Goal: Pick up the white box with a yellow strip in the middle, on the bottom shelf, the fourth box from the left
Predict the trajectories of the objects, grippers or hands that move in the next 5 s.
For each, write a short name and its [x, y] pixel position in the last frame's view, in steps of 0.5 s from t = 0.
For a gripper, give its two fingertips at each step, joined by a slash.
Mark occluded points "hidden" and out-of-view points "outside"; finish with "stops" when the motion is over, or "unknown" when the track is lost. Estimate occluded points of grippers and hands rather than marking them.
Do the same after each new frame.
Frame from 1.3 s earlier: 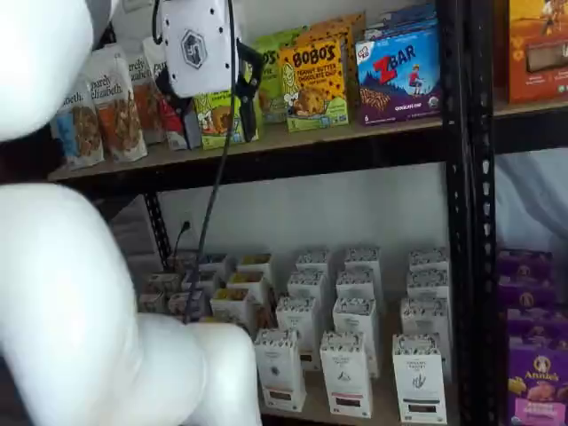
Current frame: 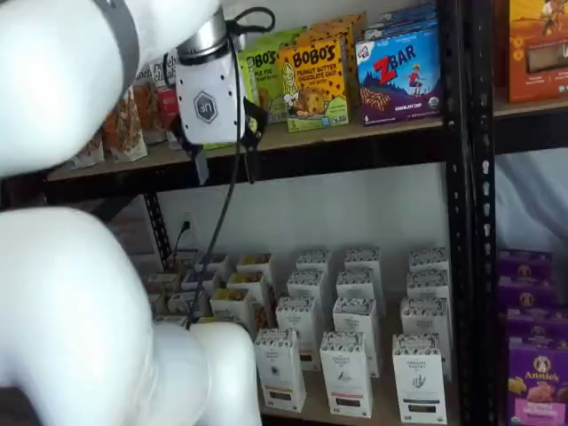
gripper: [204, 173]/[252, 172] [207, 199]/[251, 197] [212, 219]/[254, 216] [220, 233]/[258, 231] [229, 249]/[266, 247] [231, 265]/[267, 265] [228, 281]/[262, 282] [231, 294]/[264, 296] [240, 293]/[272, 294] [243, 298]/[273, 299] [245, 311]/[275, 312]

